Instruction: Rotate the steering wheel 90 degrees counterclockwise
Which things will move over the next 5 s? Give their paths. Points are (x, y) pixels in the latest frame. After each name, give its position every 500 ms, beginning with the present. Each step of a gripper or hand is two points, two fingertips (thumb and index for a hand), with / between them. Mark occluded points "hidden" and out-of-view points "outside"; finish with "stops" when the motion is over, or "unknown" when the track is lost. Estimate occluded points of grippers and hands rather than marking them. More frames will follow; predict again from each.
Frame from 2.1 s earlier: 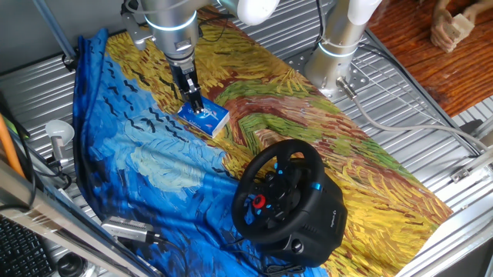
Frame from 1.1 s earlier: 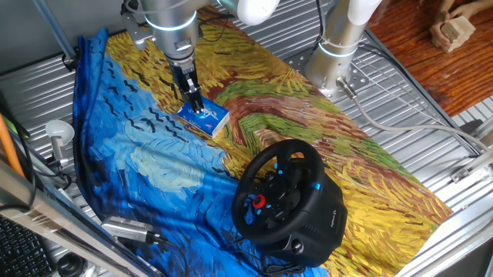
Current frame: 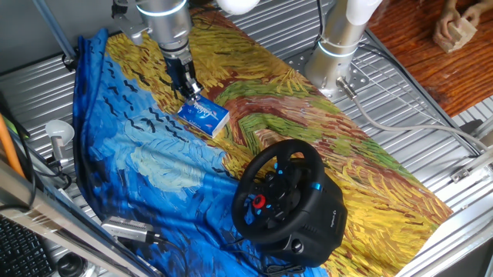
hand on the left: (459, 23)/(450, 38) (458, 23)/(448, 37) (451, 23)/(445, 38) (447, 19)/(439, 32) (443, 14)/(429, 20) (444, 17)/(429, 20) outside outside outside outside outside
gripper: (192, 104)/(188, 101) (191, 104)/(191, 104) (197, 122)/(197, 122) (194, 125)/(194, 125) (193, 125)/(193, 125) (195, 124)/(195, 124) (195, 124)/(195, 124) (196, 124)/(196, 124) (208, 136)/(208, 136) (236, 158)/(236, 158) (252, 174)/(252, 174)

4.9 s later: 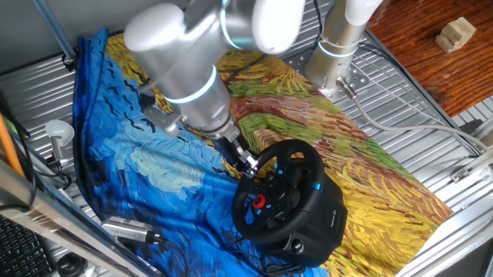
gripper: (252, 174)/(252, 174) (252, 175)/(252, 175) (252, 175)/(252, 175) (252, 174)/(252, 174) (252, 174)/(252, 174) (262, 167)/(262, 167) (283, 156)/(283, 156) (290, 156)/(290, 156) stops

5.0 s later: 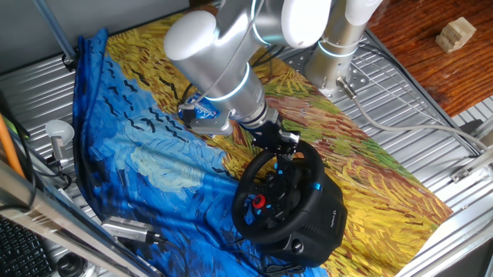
gripper: (290, 156)/(290, 156) (290, 155)/(290, 155) (286, 153)/(286, 153) (293, 168)/(293, 168) (302, 179)/(302, 179) (311, 183)/(302, 181) (320, 191)/(305, 187) (322, 190)/(307, 187) (324, 188)/(309, 185) (325, 189)/(310, 186) (323, 190)/(313, 188)

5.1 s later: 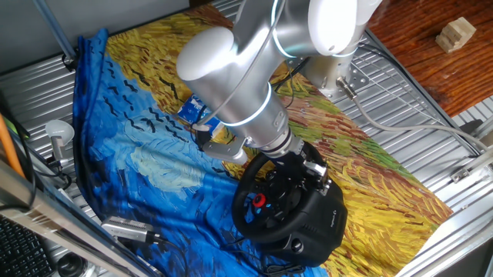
gripper: (323, 190)/(313, 188) (323, 190)/(313, 188) (324, 189)/(314, 187) (325, 185)/(315, 185) (326, 182)/(315, 182) stops

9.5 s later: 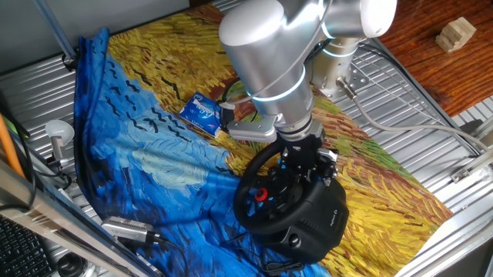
gripper: (326, 180)/(316, 179) (326, 181)/(316, 180) (326, 181)/(316, 180) (326, 179)/(315, 178) (326, 176)/(315, 176) (326, 174)/(315, 174) (325, 172)/(315, 171) (325, 170)/(315, 169) (325, 167)/(315, 167) (325, 163)/(314, 164) (325, 161)/(314, 162)

